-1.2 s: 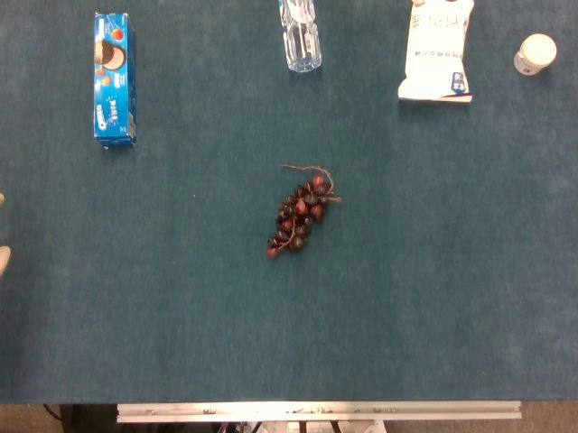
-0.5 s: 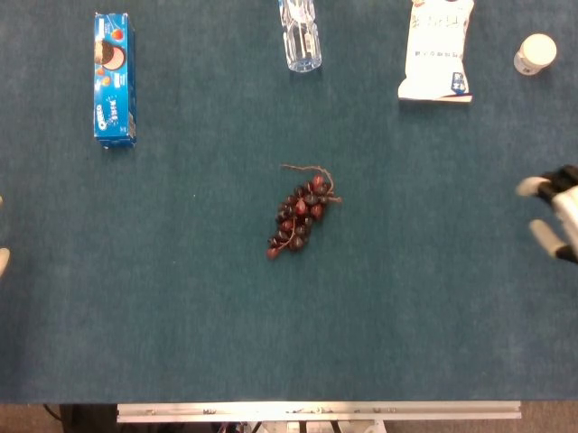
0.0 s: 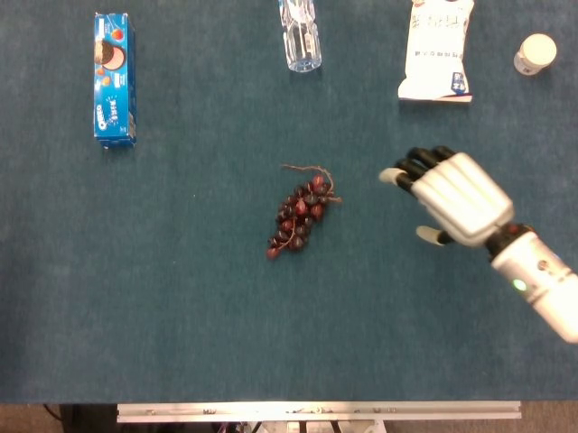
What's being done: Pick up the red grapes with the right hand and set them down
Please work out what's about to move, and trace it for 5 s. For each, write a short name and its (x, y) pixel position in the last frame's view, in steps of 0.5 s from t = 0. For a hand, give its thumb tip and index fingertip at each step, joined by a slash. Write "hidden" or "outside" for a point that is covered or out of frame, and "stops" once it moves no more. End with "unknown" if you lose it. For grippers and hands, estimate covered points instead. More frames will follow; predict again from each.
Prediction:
red grape bunch: (299, 215) (299, 215) (299, 215) (298, 212) (298, 193) (301, 189) (281, 219) (261, 242) (256, 246) (256, 236) (258, 229)
right robot hand: (419, 231)/(381, 177) (357, 215)/(321, 170) (328, 208)/(298, 176) (315, 197)/(302, 183) (309, 182)/(301, 172) (306, 181)/(297, 172) (316, 196)/(280, 156) (319, 217)/(266, 161) (301, 238)/(250, 195) (279, 236)/(254, 217) (289, 206)/(280, 197)

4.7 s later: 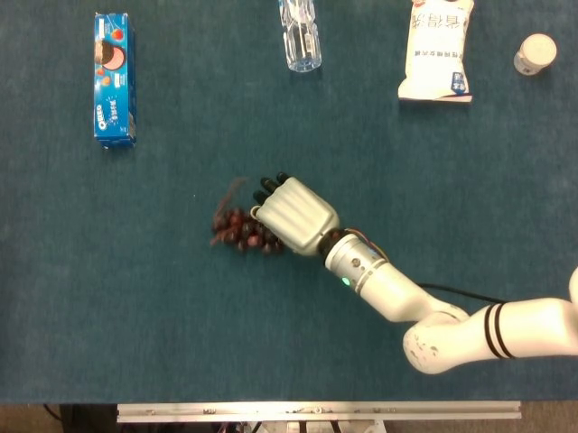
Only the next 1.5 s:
right robot hand: (272, 231)/(261, 221) (298, 193)/(290, 185) (417, 163)/(404, 138) outside

